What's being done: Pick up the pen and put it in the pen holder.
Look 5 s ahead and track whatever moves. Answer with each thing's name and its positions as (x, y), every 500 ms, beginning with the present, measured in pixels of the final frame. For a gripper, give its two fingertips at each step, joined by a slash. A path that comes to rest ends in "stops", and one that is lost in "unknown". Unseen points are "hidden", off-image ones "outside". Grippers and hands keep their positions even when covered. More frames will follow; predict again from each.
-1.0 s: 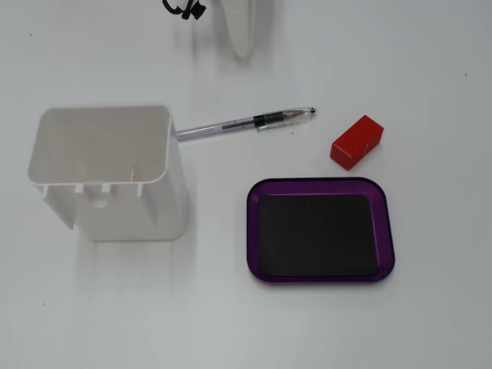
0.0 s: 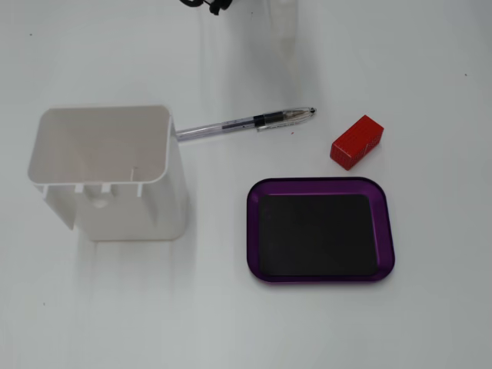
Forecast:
clear pen with black grip: (240, 125) (240, 125) (240, 125) hidden hidden (68, 4) (85, 43) (107, 92) (129, 141) (134, 150) (135, 149)
white robot gripper: (288, 56)/(284, 37) (254, 129)/(251, 106) (252, 141)/(251, 121) outside outside outside outside outside (109, 112)/(138, 110) outside outside

